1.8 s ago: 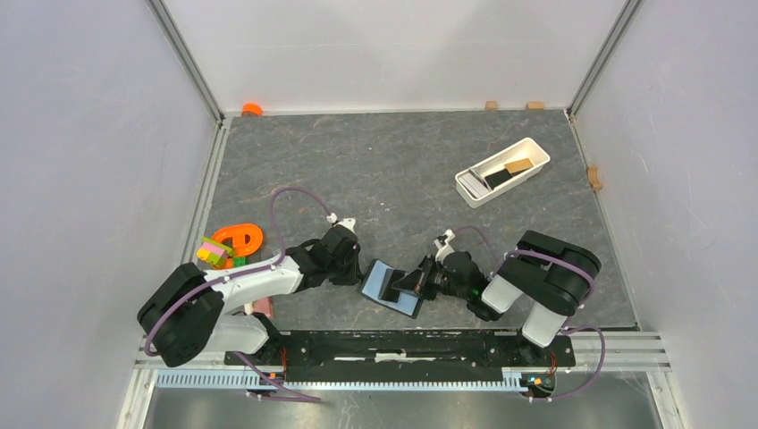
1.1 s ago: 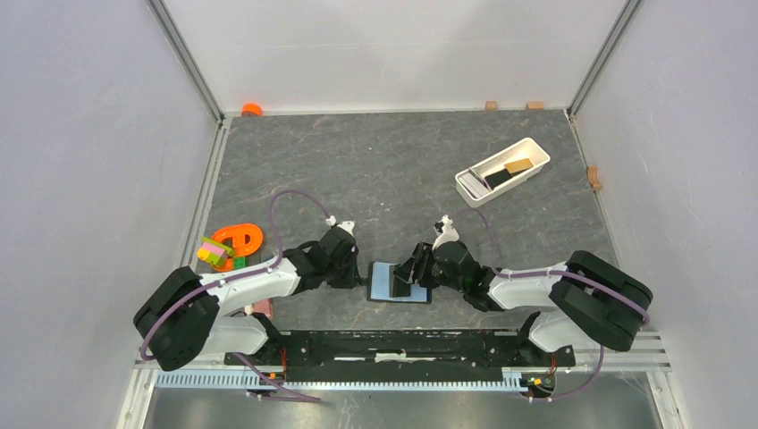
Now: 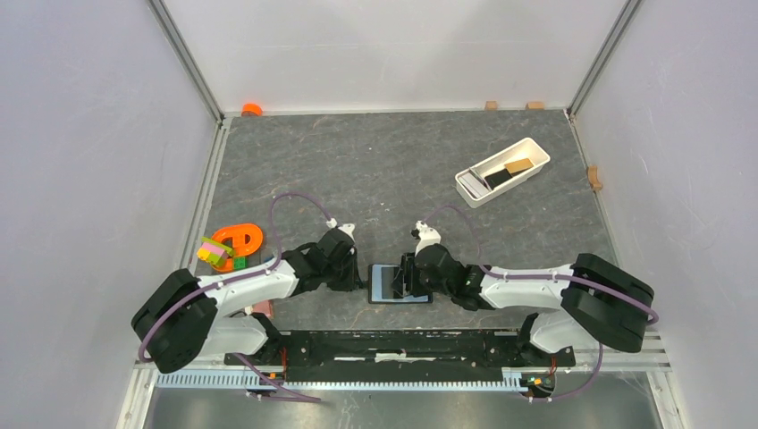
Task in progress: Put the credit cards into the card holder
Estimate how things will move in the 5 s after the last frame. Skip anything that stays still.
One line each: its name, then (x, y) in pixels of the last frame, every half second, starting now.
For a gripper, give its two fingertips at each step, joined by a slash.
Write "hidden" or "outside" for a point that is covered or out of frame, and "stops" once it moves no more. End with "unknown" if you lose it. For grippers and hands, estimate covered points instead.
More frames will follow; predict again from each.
black credit card: (478, 181) (478, 181) (478, 181) (478, 181) (478, 181) (478, 181) (478, 181) (478, 181) (478, 180) (476, 178) (485, 157)
robot's left gripper: (360, 285)/(360, 285) (361, 287)/(361, 287) (346, 282)/(373, 284) (329, 230)/(359, 233) (323, 232)/(353, 236) (323, 233)/(352, 238) (323, 234)/(352, 238) (323, 234)/(352, 238) (323, 234)/(352, 238) (323, 234)/(352, 238) (330, 234)/(357, 240)
robot's right gripper: (393, 284)/(403, 282) (382, 285)/(391, 283) (404, 237)/(430, 228) (457, 181)/(486, 171) (465, 175)/(487, 168) (460, 180)/(477, 175) (461, 178)/(476, 172) (464, 176)/(474, 172) (467, 173)/(473, 171) (475, 169)/(476, 169) (488, 149)/(488, 149)

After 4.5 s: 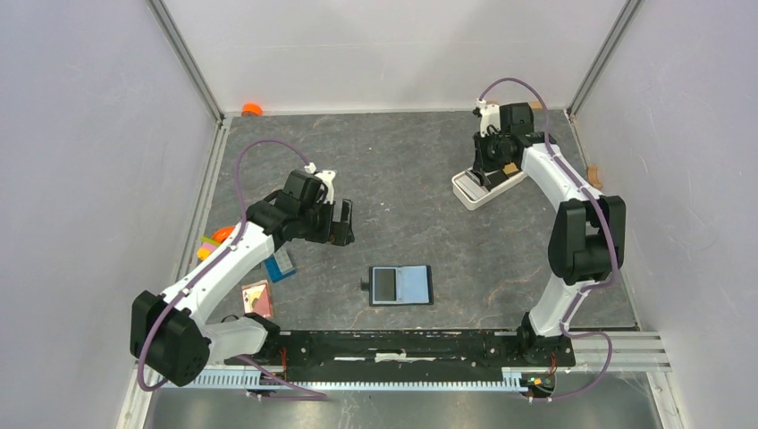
black credit card: (476, 178) (485, 156) (428, 234) (405, 275) (400, 280) (397, 281) (395, 282) stops
robot's left gripper: (323, 234)/(352, 239) (332, 234)/(358, 240) (366, 236)/(385, 251) (388, 271)/(397, 285) (393, 284)/(394, 286) (393, 295)/(393, 295) (394, 287)/(394, 287) stops
robot's right gripper: (476, 168)/(476, 168) (489, 146)/(489, 146) (422, 217)/(422, 217) (397, 266)/(397, 266) (395, 269)/(395, 269) (406, 260)/(414, 250) (427, 282)/(436, 278) (423, 284)/(437, 278) (417, 287)/(437, 276) (418, 288)/(430, 281) (420, 286)/(430, 281)

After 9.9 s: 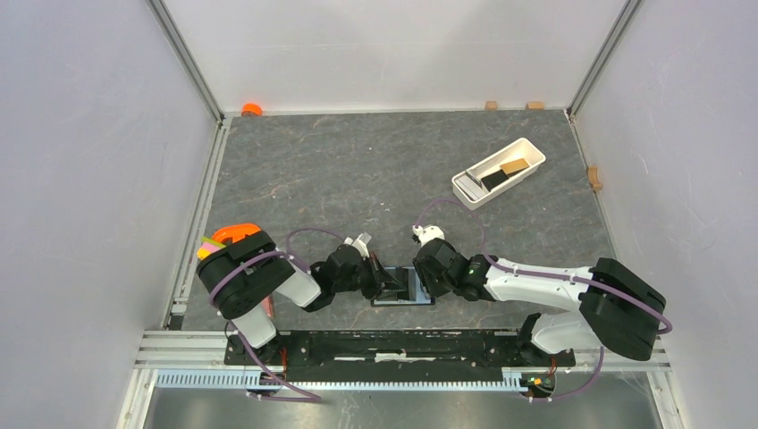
black card holder with blue sleeves: (403, 286) (403, 286) (404, 286) (404, 286) (404, 286) (404, 286) (408, 288) (413, 290) (415, 291) (415, 297) (416, 299)
black credit card: (386, 284) (386, 284) (387, 284) (387, 284) (387, 284) (387, 284) (392, 286) (397, 288) (399, 291) (401, 300) (402, 303)
black credit card: (400, 283) (400, 283) (402, 283) (404, 283) (404, 283) (404, 283) (413, 286) (421, 288) (425, 290) (429, 293) (431, 294)
robot's left gripper: (405, 288)/(405, 288) (405, 287)/(405, 287) (407, 287)/(407, 287) (410, 288)/(411, 287) (399, 284)/(409, 282) (399, 285)/(410, 282) (407, 284)/(417, 283) (415, 289)/(425, 288) (416, 290)/(427, 289) (422, 297)/(433, 297) (417, 295)/(433, 295)
robot's right gripper: (424, 286)/(434, 281) (425, 286)/(436, 281) (429, 289)/(442, 283) (429, 290)/(434, 287) (429, 289)/(434, 287) (428, 289)/(435, 286) (434, 289)/(449, 283) (444, 286)/(460, 281) stops

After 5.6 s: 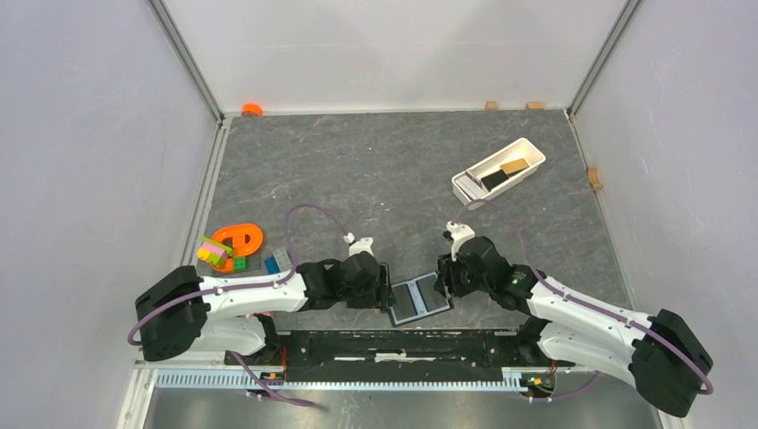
black credit card: (432, 294) (431, 294) (431, 294) (432, 293) (433, 292) (430, 293) (427, 293) (418, 296) (414, 298) stops
robot's left gripper: (372, 300)/(395, 300) (377, 304)/(387, 304) (380, 305)/(380, 305) (382, 304)/(382, 304) (387, 301)/(387, 301) (388, 299)/(388, 299) (388, 298)/(388, 298) (387, 297)/(387, 297) (379, 290)/(387, 289) (353, 228)/(383, 227) (330, 213)/(360, 218)
robot's right gripper: (435, 286)/(446, 281) (434, 295)/(442, 291) (433, 295)/(440, 291) (431, 295)/(437, 293) (422, 302)/(428, 298) (415, 304)/(424, 297) (416, 302)/(425, 295) (415, 302)/(426, 293) (430, 284)/(452, 275) (449, 204)/(482, 192) (458, 180)/(484, 165)

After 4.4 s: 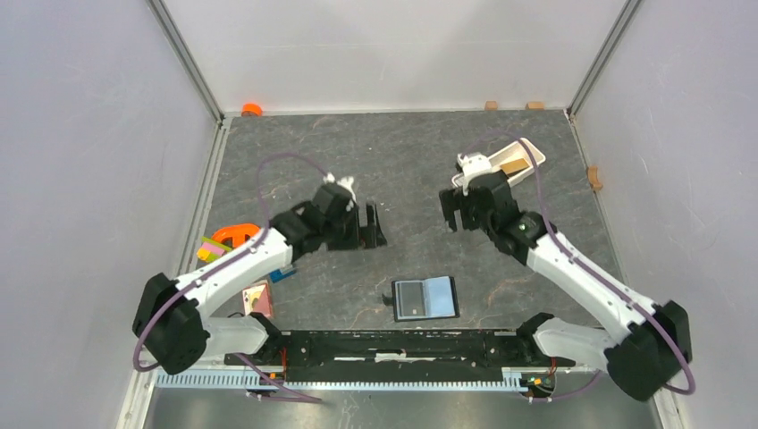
robot's left gripper: (355, 244)/(384, 242) (331, 211)/(361, 215) (330, 216)/(360, 221) (330, 217)/(360, 221) stops
robot's right gripper: (448, 214)/(481, 204) (458, 179)/(485, 164) (451, 194)/(473, 179) (452, 191)/(472, 177) (455, 187)/(472, 176) (457, 185)/(472, 175) (466, 175)/(469, 173) (473, 163)/(474, 162) (465, 177)/(481, 169) (455, 191)/(477, 179) (454, 188)/(473, 177)

